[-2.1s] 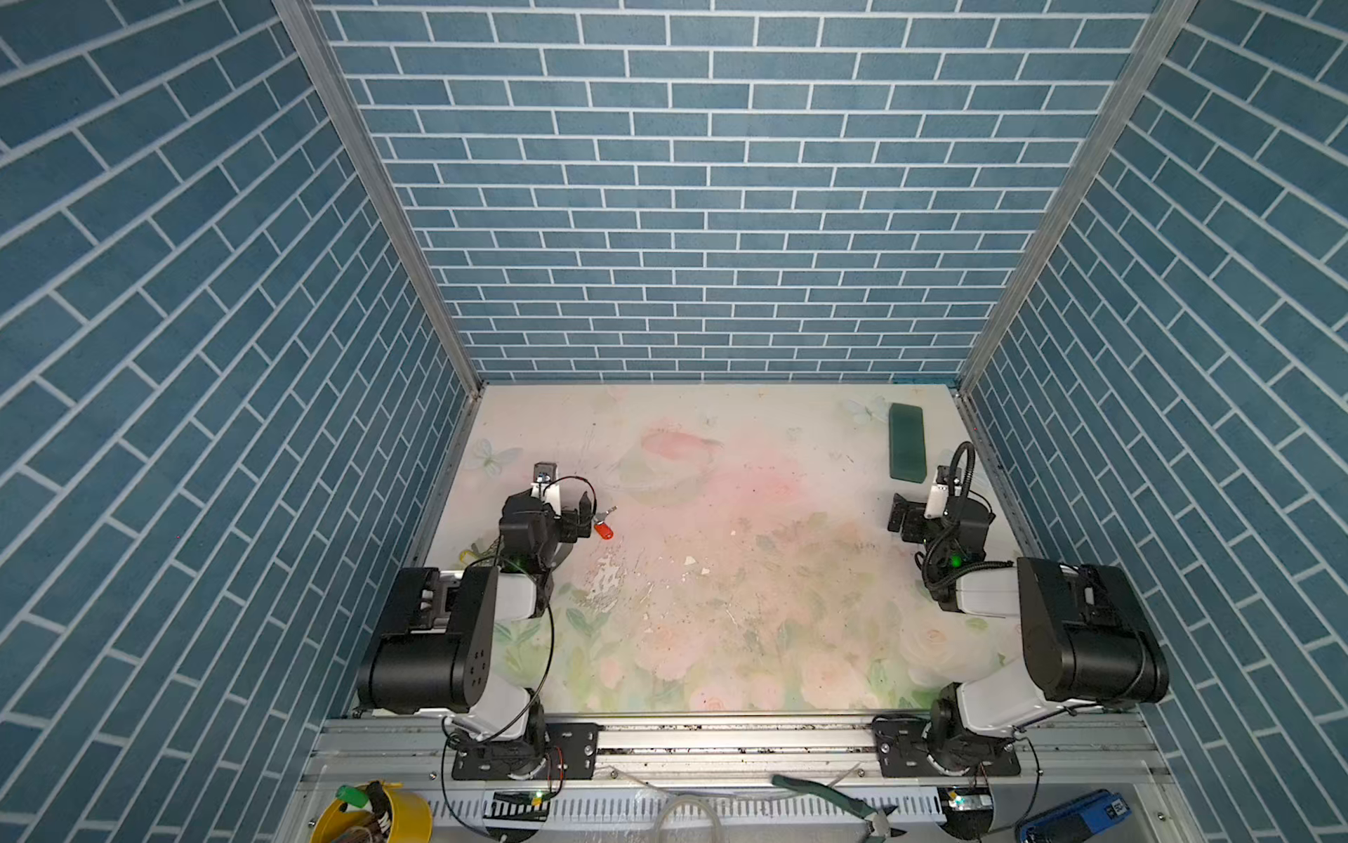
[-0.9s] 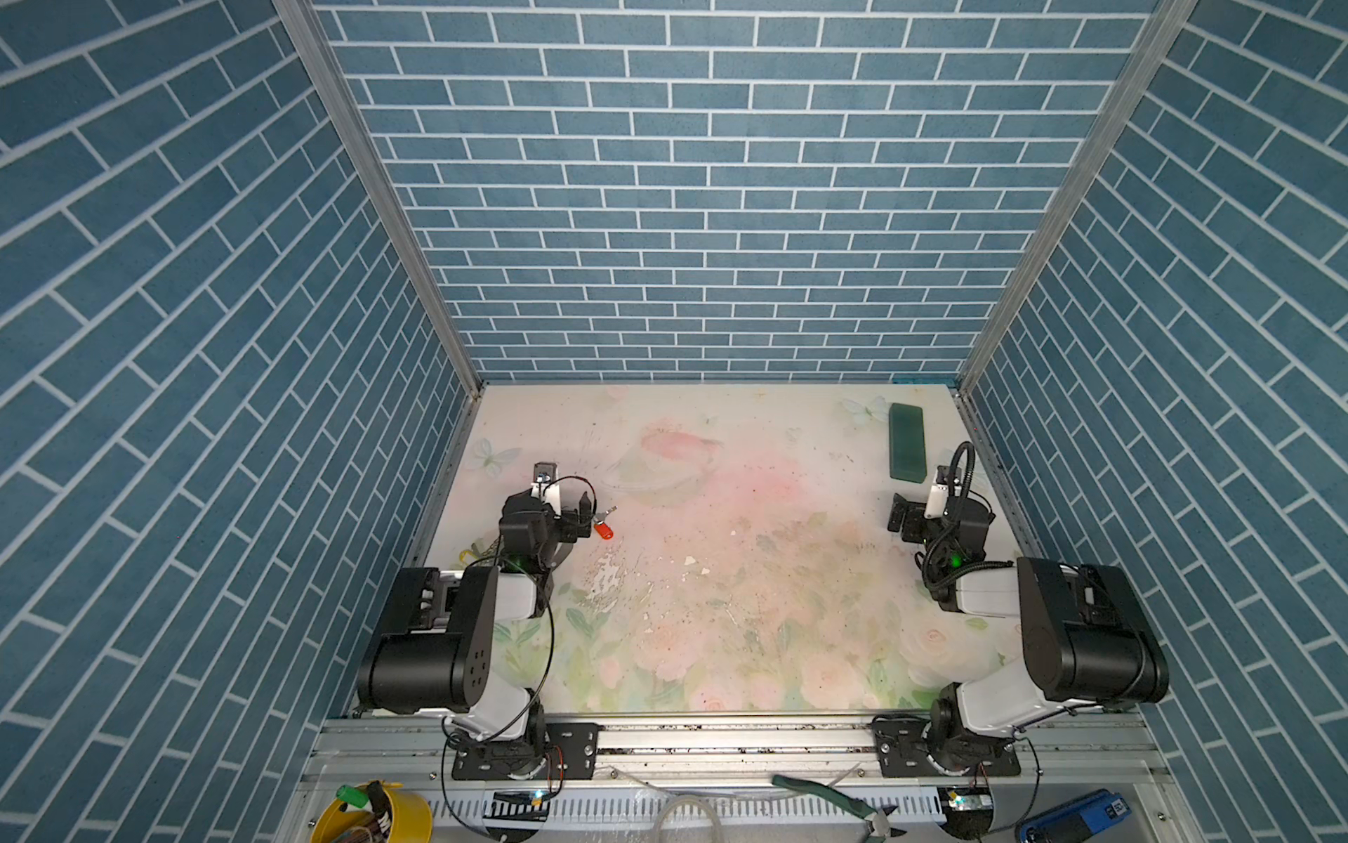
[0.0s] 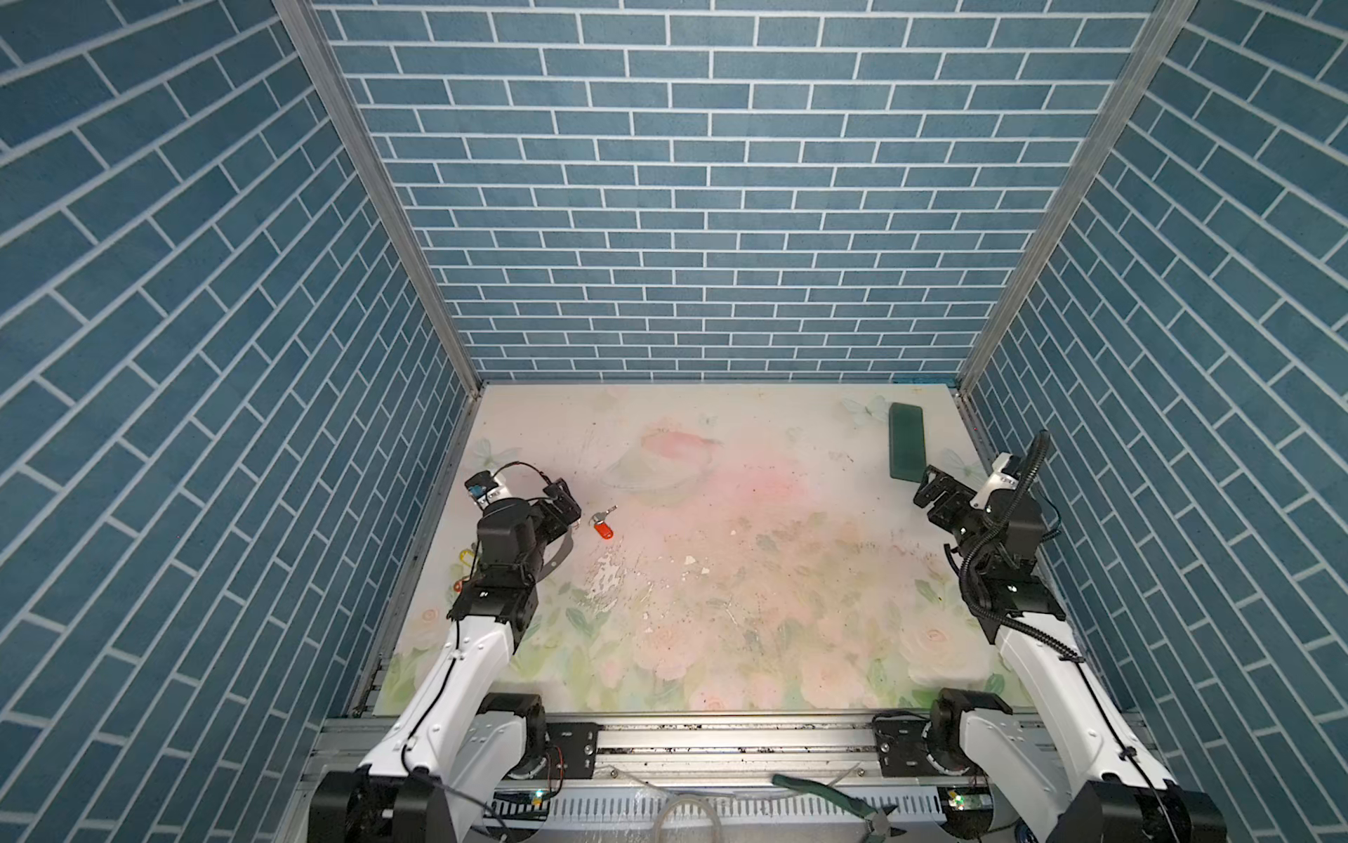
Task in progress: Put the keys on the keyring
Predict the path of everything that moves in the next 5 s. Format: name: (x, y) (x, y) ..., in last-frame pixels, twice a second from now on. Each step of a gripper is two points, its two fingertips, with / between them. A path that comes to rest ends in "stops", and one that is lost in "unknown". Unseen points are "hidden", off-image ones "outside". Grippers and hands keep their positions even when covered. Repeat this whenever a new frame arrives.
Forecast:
key with red tag: (604, 525) (604, 525) (604, 525) (609, 524) (644, 518) hidden (756, 542) stops
large metal keyring plate with small rings: (525, 554) (525, 554) (525, 554) (534, 549) (590, 525) (694, 513) (700, 549) (640, 571) stops
robot's left gripper: (519, 510)/(562, 482) (590, 514)/(634, 496) (587, 527)/(633, 513) (552, 526)/(600, 509) (596, 517)/(641, 507) (735, 519)/(780, 529) (671, 538)/(718, 543) (627, 548)/(670, 547) (654, 518)/(692, 516) (717, 549)/(753, 560) (676, 520)/(713, 525)
robot's right gripper: (928, 469)/(973, 495) (894, 494)/(930, 522) (886, 498)/(922, 526) (885, 499)/(920, 527) (886, 502)/(921, 530) (910, 503)/(950, 534) (909, 508)/(947, 538) (892, 507)/(927, 534) (876, 506)/(911, 529) stops

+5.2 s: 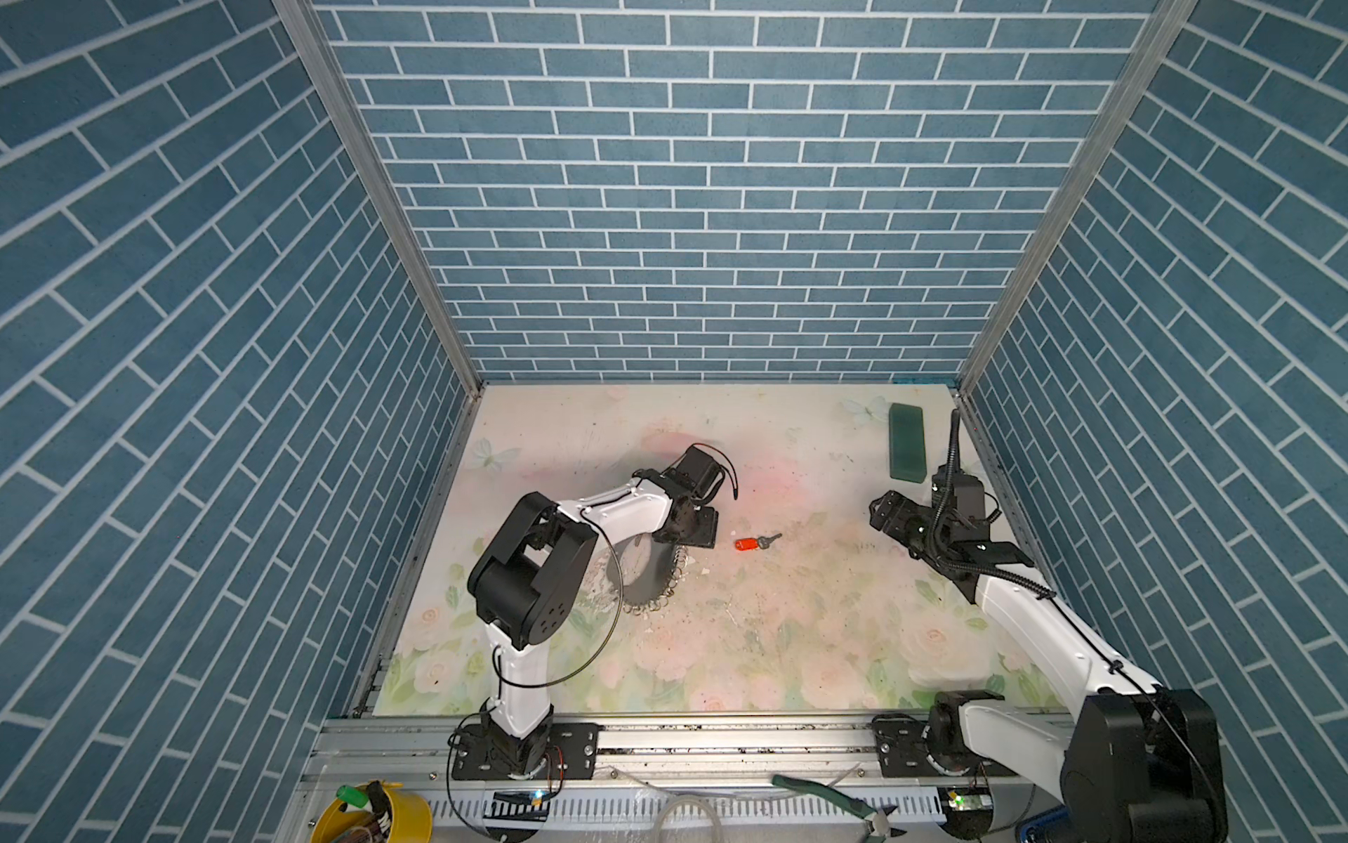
robot's left gripper: (679, 532)/(709, 536) (701, 569)/(729, 579) (681, 536)/(710, 545) (681, 535)/(711, 556) (683, 540)/(711, 566) (669, 515)/(696, 538) (663, 510)/(697, 527) (579, 539)/(617, 532) stops
robot's right gripper: (872, 505)/(909, 528) (872, 508)/(908, 531) (866, 509)/(902, 530) (867, 508)/(903, 529) (867, 508)/(903, 529) (867, 508)/(904, 528) (838, 508)/(865, 518) (725, 538)/(740, 535) (691, 566)/(702, 561) (687, 565)/(695, 561) (688, 571)/(690, 570)

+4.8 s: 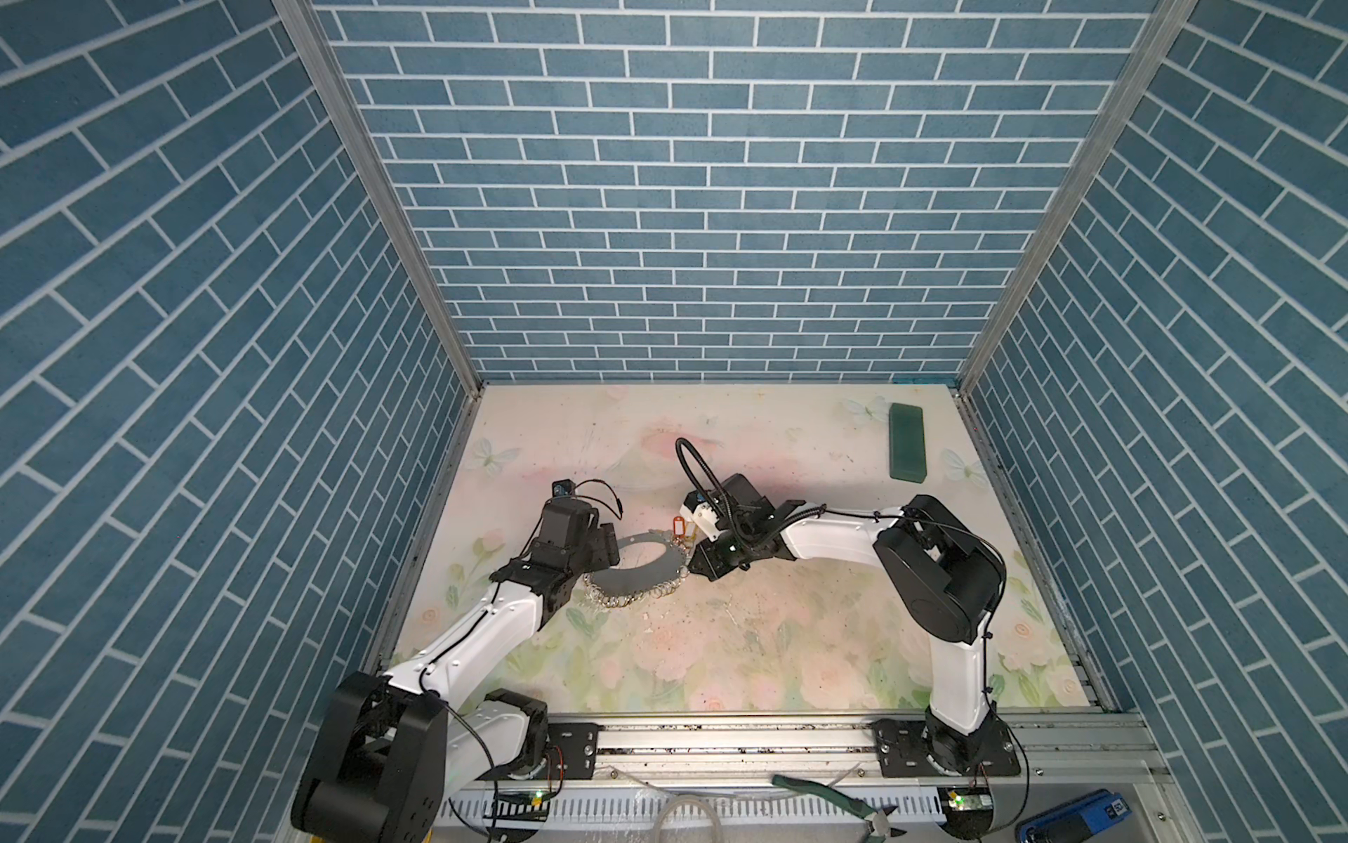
large metal keyring plate with small rings: (638, 567) (638, 567) (651, 552) (697, 550) (735, 557) (732, 568) (726, 573) (728, 569) (723, 577) (729, 587) (739, 588)
robot's left gripper: (570, 541)/(611, 534) (571, 542)/(612, 535) (597, 532)/(633, 529) (660, 509)/(685, 518) (686, 483)/(703, 500) (721, 514)/(728, 535) (735, 534)/(737, 551) (729, 525)/(732, 541) (733, 532)/(735, 547) (734, 534)/(736, 547) (740, 543)/(741, 560)
robot's right gripper: (689, 570)/(692, 568) (688, 570)/(689, 569) (696, 544)/(697, 543) (715, 524)/(715, 524) (748, 529)/(748, 528) (750, 538)/(750, 537) stops

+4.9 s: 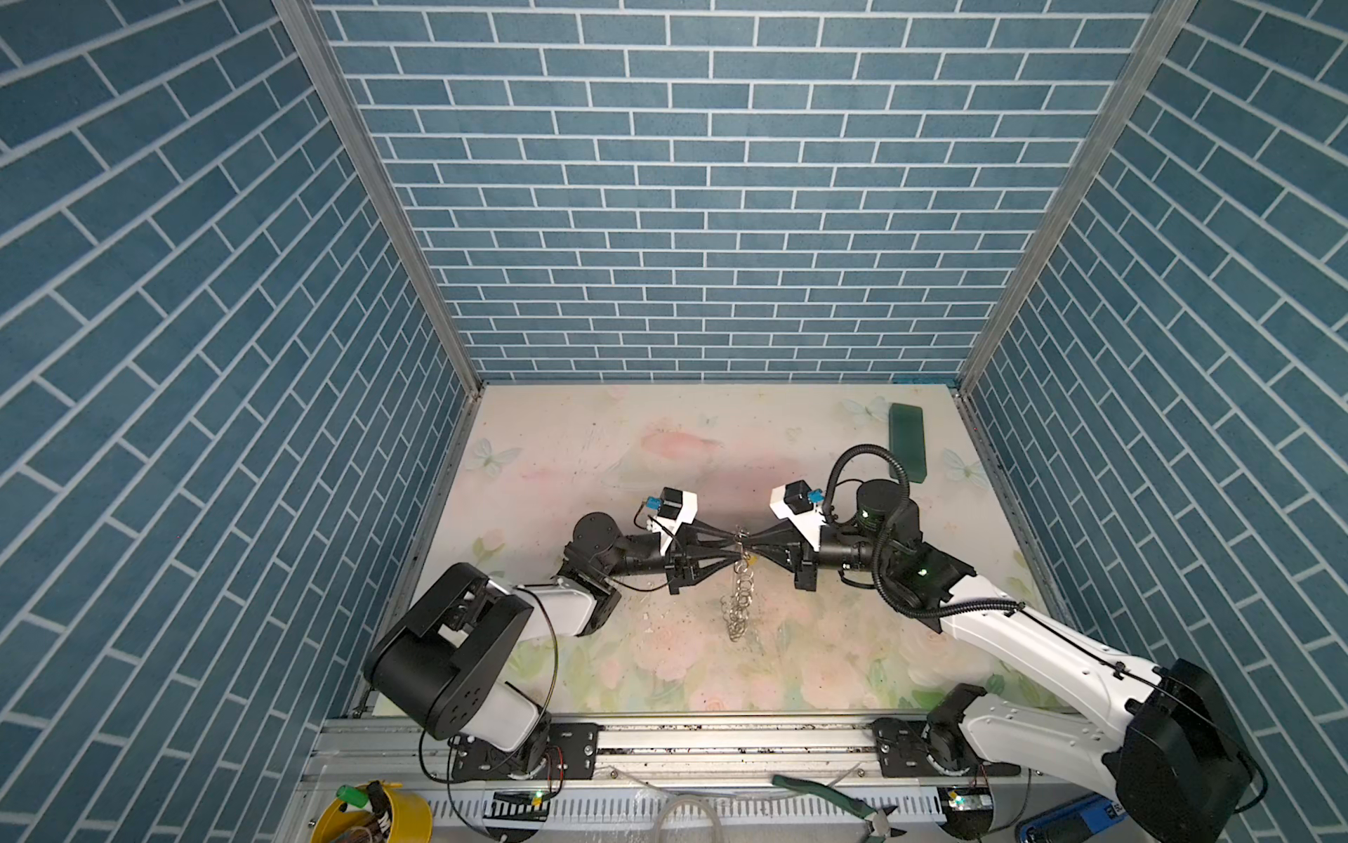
robot's left gripper: (738, 539)/(739, 555) (739, 543)/(740, 556) (738, 544)/(738, 549) (740, 541)/(741, 541) (741, 559)/(741, 560) (742, 565)/(742, 566) (743, 568)/(744, 568) (744, 570)/(744, 570) (744, 570)/(744, 571) (743, 561)/(744, 570) (735, 547)/(737, 558)
robot's right gripper: (744, 542)/(744, 542) (742, 545)/(742, 545) (740, 550)/(740, 549) (744, 551)/(745, 545) (756, 544)/(758, 535) (750, 574)/(750, 567) stops

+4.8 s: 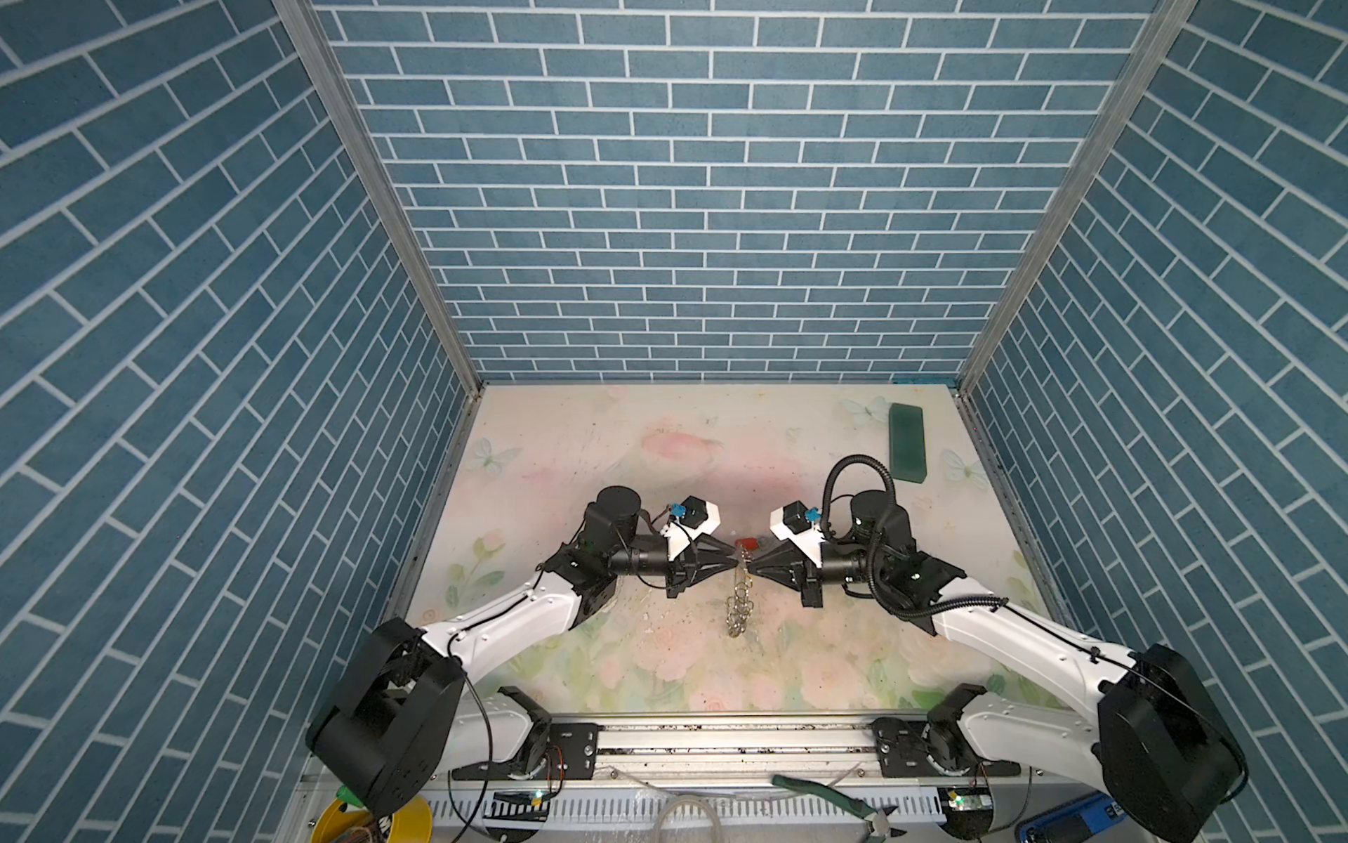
robot's left gripper: (735, 551)/(737, 562) (739, 551)/(740, 561) (741, 551)/(741, 558) (740, 552)/(740, 553) (742, 573)/(742, 573) (742, 581)/(742, 581) (742, 579)/(742, 579) (742, 577)/(742, 578) (726, 550)/(729, 565) stops

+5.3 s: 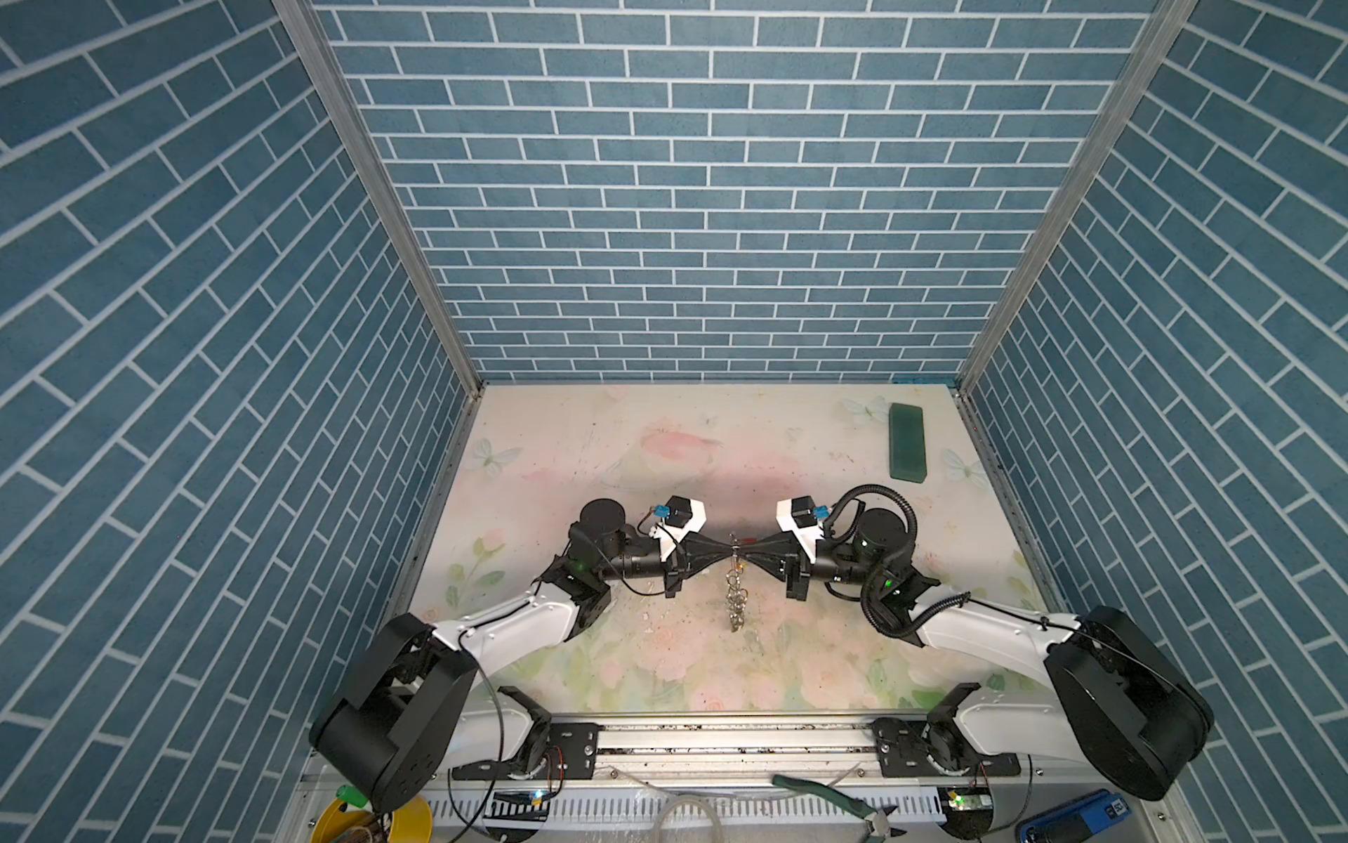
large metal keyring plate with small rings: (735, 586) (720, 577) (723, 584) (727, 589) (729, 592) (730, 588) (727, 582) (720, 582) (718, 591) (713, 583) (704, 575)
robot's left gripper: (733, 550)/(733, 551) (727, 539)/(728, 541) (724, 544)/(729, 560) (727, 551)/(731, 564) (732, 555)/(733, 558) (730, 557)/(730, 558) (727, 559)/(727, 559) (719, 555)/(719, 555) (719, 569)/(720, 569) (712, 556)/(712, 556) (705, 546)/(705, 547)
robot's right gripper: (737, 551)/(737, 551) (733, 543)/(733, 542) (735, 547)/(735, 546) (737, 551)/(737, 551) (735, 554)/(735, 553) (746, 548)/(749, 536) (758, 544)/(762, 533) (766, 542)/(774, 533) (770, 540)/(779, 531) (770, 525)/(781, 520) (758, 538)/(771, 536)

